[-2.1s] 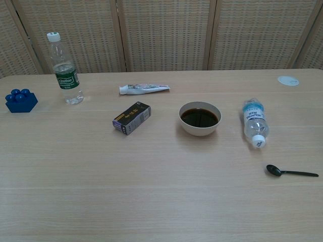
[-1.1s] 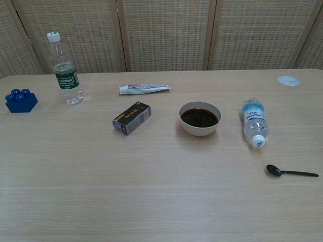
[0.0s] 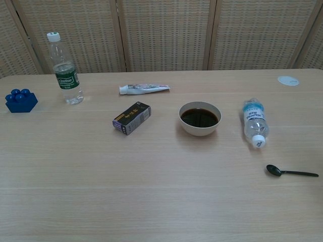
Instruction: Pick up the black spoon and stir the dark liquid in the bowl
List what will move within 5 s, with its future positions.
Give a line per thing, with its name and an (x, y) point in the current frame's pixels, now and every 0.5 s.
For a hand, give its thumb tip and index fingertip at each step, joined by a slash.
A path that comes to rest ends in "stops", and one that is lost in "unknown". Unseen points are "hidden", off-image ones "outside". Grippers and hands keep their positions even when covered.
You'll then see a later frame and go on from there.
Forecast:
black plastic spoon: (290, 172) (290, 172) (290, 172) (290, 172) (290, 172) (290, 172) (290, 172) (290, 173) (289, 172) (288, 166) (288, 156)
five-fingered robot hand: outside (322, 139)/(321, 128) (322, 148)/(322, 139) (322, 159)/(321, 150) (316, 166)/(312, 157) (313, 172)/(309, 164) (313, 177)/(309, 170) (312, 175)/(309, 170) (311, 173)/(309, 169) (310, 168)/(308, 163) (309, 153)/(307, 149)

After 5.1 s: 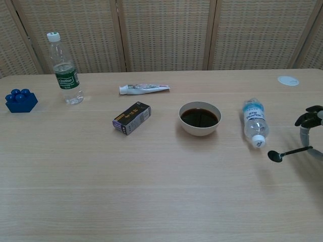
black plastic spoon: (288, 153) (267, 101) (246, 77) (233, 72) (211, 78) (197, 83) (196, 88) (200, 97) (202, 105) (202, 110) (202, 110)
five-fingered robot hand: (309, 150)/(306, 146) (288, 93)/(285, 89) (267, 68)/(265, 64) (253, 60)/(250, 57) (228, 63)/(225, 60) (213, 67)/(209, 65) (211, 72)/(208, 70) (212, 79)/(209, 77) (211, 88)/(207, 86) (209, 94)/(205, 92) (210, 94)/(206, 92)

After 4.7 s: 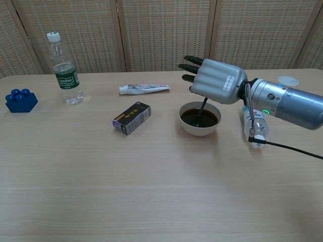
black plastic spoon: (200, 112) (204, 109) (204, 109) (201, 113) (204, 113) (204, 110) (202, 112) (210, 112) (206, 110) (202, 113) (207, 115)
five-fingered robot hand: (208, 96)/(204, 94) (211, 93)/(208, 91) (210, 92)/(207, 90) (207, 97)/(203, 95) (209, 97)/(206, 95) (209, 94)/(206, 92) (209, 96)/(205, 94) (216, 95)/(212, 93) (213, 92)/(210, 90) (208, 97)/(205, 95) (215, 100)/(212, 98)

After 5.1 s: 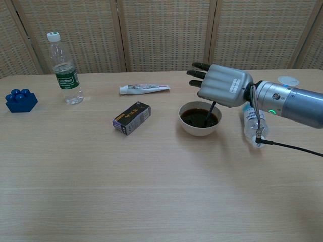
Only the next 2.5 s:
five-fingered robot hand: (217, 100)/(213, 98) (225, 106)/(200, 95) (229, 94)/(206, 78) (254, 86)/(240, 63) (303, 87)/(295, 61) outside

